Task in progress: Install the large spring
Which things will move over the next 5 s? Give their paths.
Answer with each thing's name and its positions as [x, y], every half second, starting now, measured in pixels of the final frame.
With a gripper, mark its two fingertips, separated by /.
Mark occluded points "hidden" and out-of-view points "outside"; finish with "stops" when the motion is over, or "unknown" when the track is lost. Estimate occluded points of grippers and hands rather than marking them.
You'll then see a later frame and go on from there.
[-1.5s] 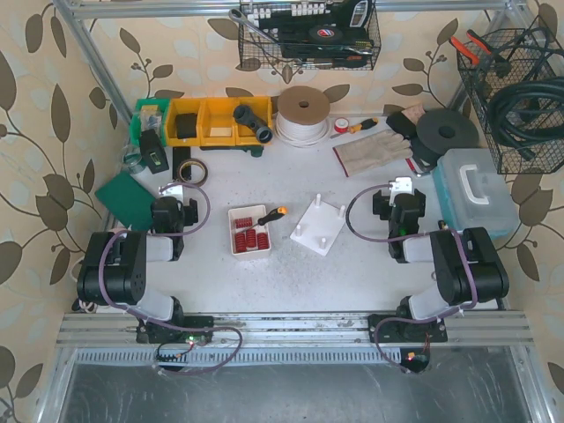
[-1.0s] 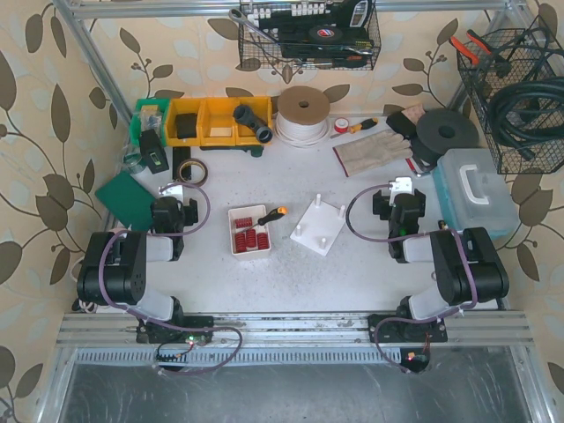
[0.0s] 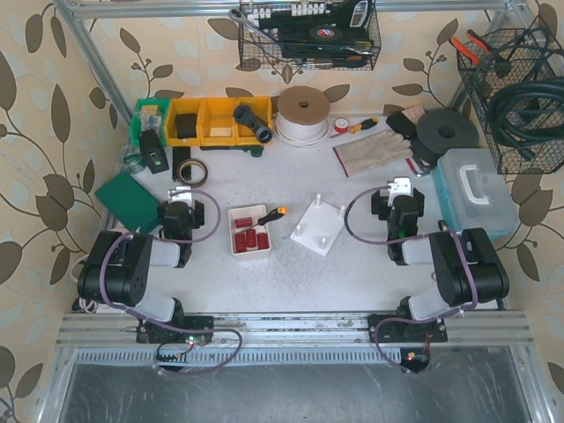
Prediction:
robot's left gripper: [167, 203]/[194, 202] [154, 189]/[184, 186] [148, 188]/[179, 177] [181, 213]/[207, 202] [198, 222]/[220, 209] [202, 222]/[223, 208] [213, 220]/[233, 209] stops
robot's right gripper: [379, 191]/[413, 190] [377, 181]/[412, 179] [383, 171]/[418, 180] [347, 194]/[380, 197] [318, 201]/[341, 210] [285, 208]/[310, 216] [262, 202]/[286, 208] [269, 208]/[293, 211] [270, 212]/[292, 214] [267, 210]/[287, 212] [267, 211]/[281, 213]

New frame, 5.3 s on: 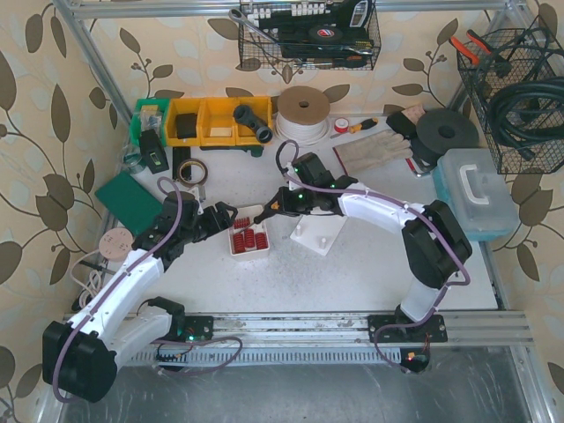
black and orange screwdriver: [262, 217] [271, 208] [277, 192] [283, 175] [288, 165] [289, 173] [290, 179] stops
robot's left gripper: [215, 222]/[236, 211] [215, 222]/[236, 211] [216, 222]/[236, 211] [216, 221]/[237, 210] [217, 220]/[238, 210] [217, 220]/[237, 210] [217, 220]/[237, 210] [216, 220]/[237, 210] [230, 218]/[253, 211] [243, 230]/[260, 226] [243, 236]/[258, 233]
robot's right gripper: [269, 209]/[273, 209] [280, 198]/[287, 198] [324, 147]/[329, 150] [303, 158]/[307, 161] [297, 159]/[302, 163] [300, 173]/[309, 178] [303, 175]/[317, 182] [294, 169]/[313, 168] [312, 196]/[337, 195] [319, 187]/[346, 190] [318, 185]/[343, 187]

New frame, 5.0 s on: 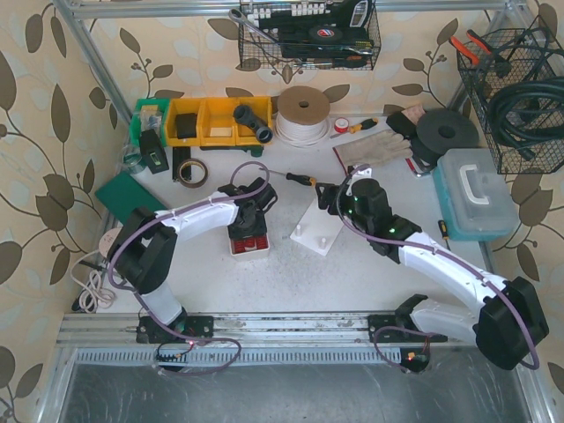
large red spring: [249, 238] [249, 238] [249, 237] [249, 232] [247, 220] [248, 214] [253, 219] [260, 221] [266, 218] stops
robot's left gripper: [244, 236]/[258, 233] [245, 233]/[257, 231] [246, 234]/[256, 232] [247, 226]/[257, 225] [233, 209]/[242, 202] [242, 210]/[247, 202] [247, 217]/[250, 207] [254, 220]/[258, 211] [260, 216]/[264, 207] stops
robot's right gripper: [318, 185]/[343, 187] [315, 186]/[340, 188] [314, 188]/[339, 190] [311, 188]/[336, 189] [308, 190]/[327, 192] [270, 222]/[287, 219] [262, 231]/[280, 225] [257, 228]/[277, 222] [261, 225]/[277, 221] [265, 219]/[278, 217] [264, 220]/[278, 217]

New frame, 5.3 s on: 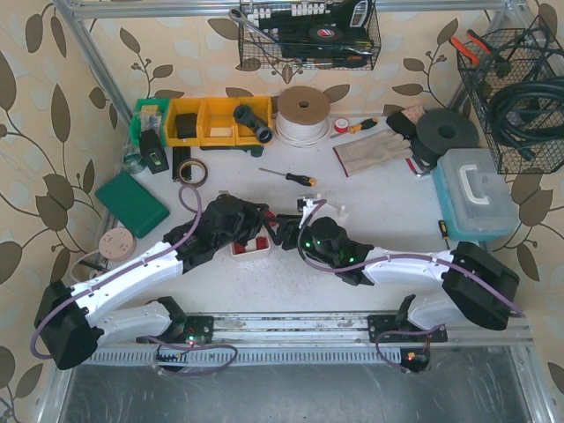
large red spring: [270, 217] [272, 216] [297, 205] [318, 194] [321, 189] hidden hidden [323, 178] [321, 180] [321, 183] [320, 188]
robot's left gripper: [263, 216]/[266, 207] [265, 214]/[268, 205] [259, 218]/[270, 194] [239, 210]/[266, 203] [233, 224]/[260, 223] [225, 209]/[257, 209] [230, 206]/[261, 209] [234, 204]/[265, 209] stops
robot's right gripper: [264, 219]/[277, 217] [267, 218]/[274, 216] [279, 218]/[287, 217] [325, 203]/[335, 203] [319, 191]/[328, 189] [317, 181]/[325, 178] [319, 183]/[328, 180] [321, 182]/[330, 179] [320, 182]/[329, 179] [320, 187]/[328, 184] [318, 190]/[327, 188]

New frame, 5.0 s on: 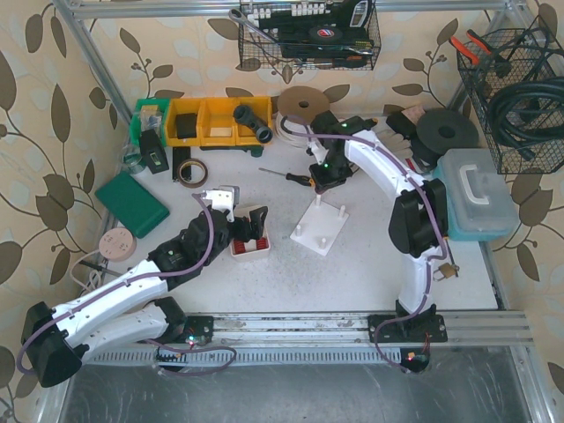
robot's left gripper: [235, 205]/[266, 209] [233, 205]/[264, 209] [233, 205]/[264, 209] [232, 204]/[263, 208] [231, 204]/[263, 208] [231, 206]/[262, 209] [233, 198]/[257, 195] [242, 222]/[260, 217] [239, 231]/[256, 226] [240, 237]/[257, 233] [237, 239]/[254, 234]
robot's right gripper: [318, 190]/[327, 188] [319, 196]/[327, 194] [318, 196]/[326, 193] [317, 198]/[324, 195] [313, 199]/[329, 192] [311, 174]/[342, 163] [325, 188]/[353, 194] [311, 188]/[336, 191] [309, 189]/[335, 191] [306, 191]/[332, 193] [304, 191]/[330, 192]

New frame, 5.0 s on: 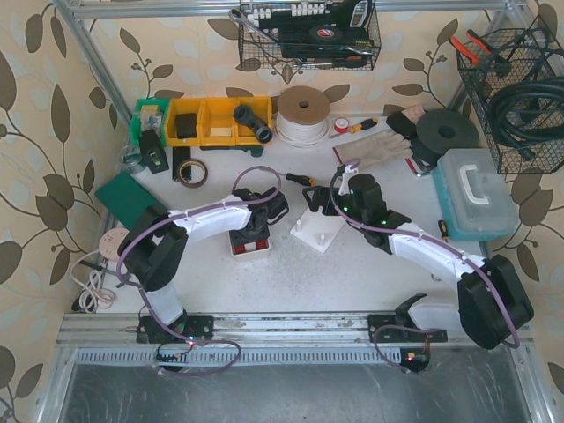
large red spring: [239, 244] [241, 244] [252, 242] [257, 242] [253, 231] [249, 221] [251, 217] [258, 214] [261, 217] stops
robot's left gripper: [237, 239]/[254, 235] [236, 241]/[254, 238] [246, 241]/[259, 238] [250, 238]/[260, 236] [248, 227]/[258, 223] [230, 217]/[236, 209] [245, 214]/[248, 204] [251, 211]/[253, 202] [255, 215]/[257, 206] [257, 216]/[259, 207] [259, 217]/[262, 208]
robot's right gripper: [304, 191]/[330, 192] [302, 191]/[328, 192] [302, 192]/[328, 193] [302, 191]/[329, 192] [312, 189]/[338, 191] [282, 210]/[297, 206] [257, 226]/[272, 226] [260, 224]/[273, 220] [262, 225]/[275, 221] [260, 225]/[271, 221] [261, 224]/[270, 220]

